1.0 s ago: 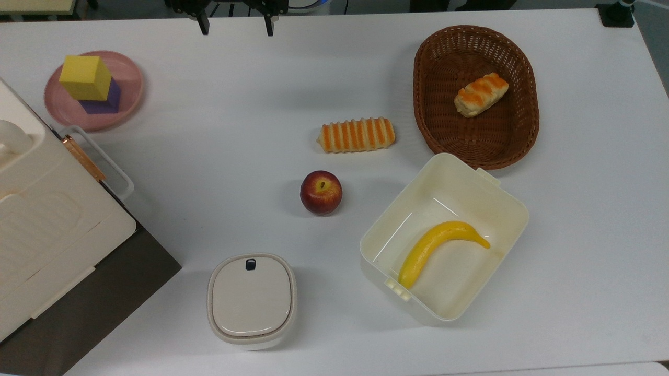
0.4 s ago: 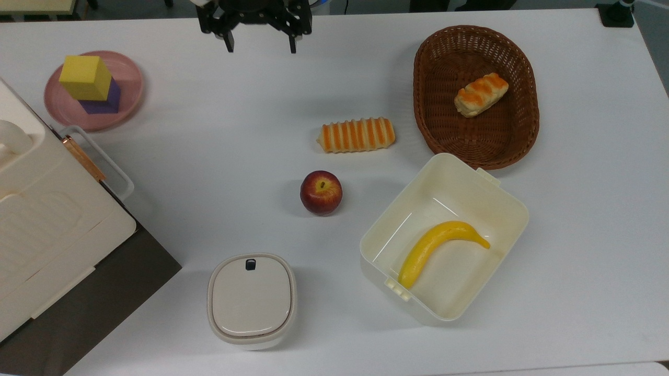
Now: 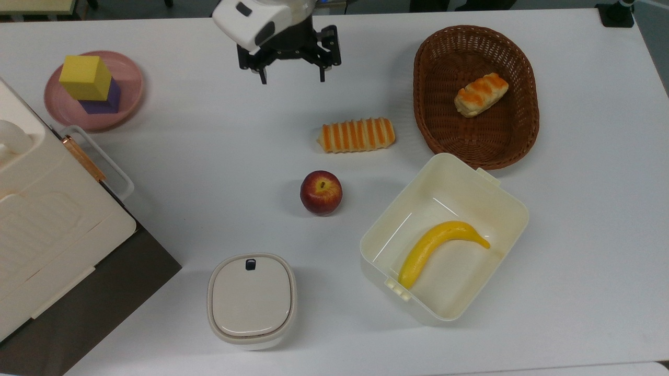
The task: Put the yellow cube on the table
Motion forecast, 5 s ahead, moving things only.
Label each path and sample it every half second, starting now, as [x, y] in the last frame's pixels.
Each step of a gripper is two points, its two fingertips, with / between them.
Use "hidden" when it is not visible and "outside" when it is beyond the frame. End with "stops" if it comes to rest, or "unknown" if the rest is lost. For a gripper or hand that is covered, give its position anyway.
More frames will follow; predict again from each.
long striped bread roll: [356, 135] [356, 135] [356, 135] [356, 135] [354, 132] [348, 122] [345, 118] [333, 140] stops
gripper: [267, 79]/[320, 77] [300, 102]/[348, 97] [323, 132]/[360, 108] [343, 148]/[357, 111] [348, 151]/[355, 119] [337, 136]/[343, 116] [336, 127]/[345, 107] [321, 132]/[341, 95] [244, 119]/[282, 93] [166, 73]/[217, 60] [104, 42]/[158, 40]

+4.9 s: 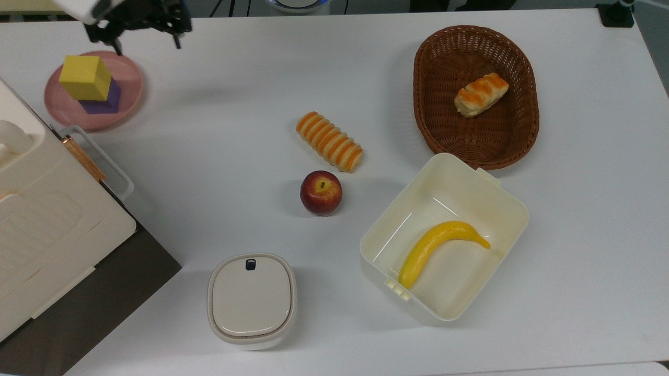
yellow cube: [86, 77] [86, 77] [86, 77] [86, 77] [86, 77] [88, 79] [96, 85] [145, 108] [233, 138] [275, 142] [278, 135]
gripper: [123, 51]/[177, 45] [75, 32]/[126, 34] [48, 44]/[95, 51] [51, 56]/[96, 63] [56, 65]/[100, 72] [71, 76]/[109, 80] [72, 78]/[101, 79] [127, 108]/[158, 106] [203, 129]/[243, 128] [209, 129]/[259, 129] [238, 96]/[291, 98]

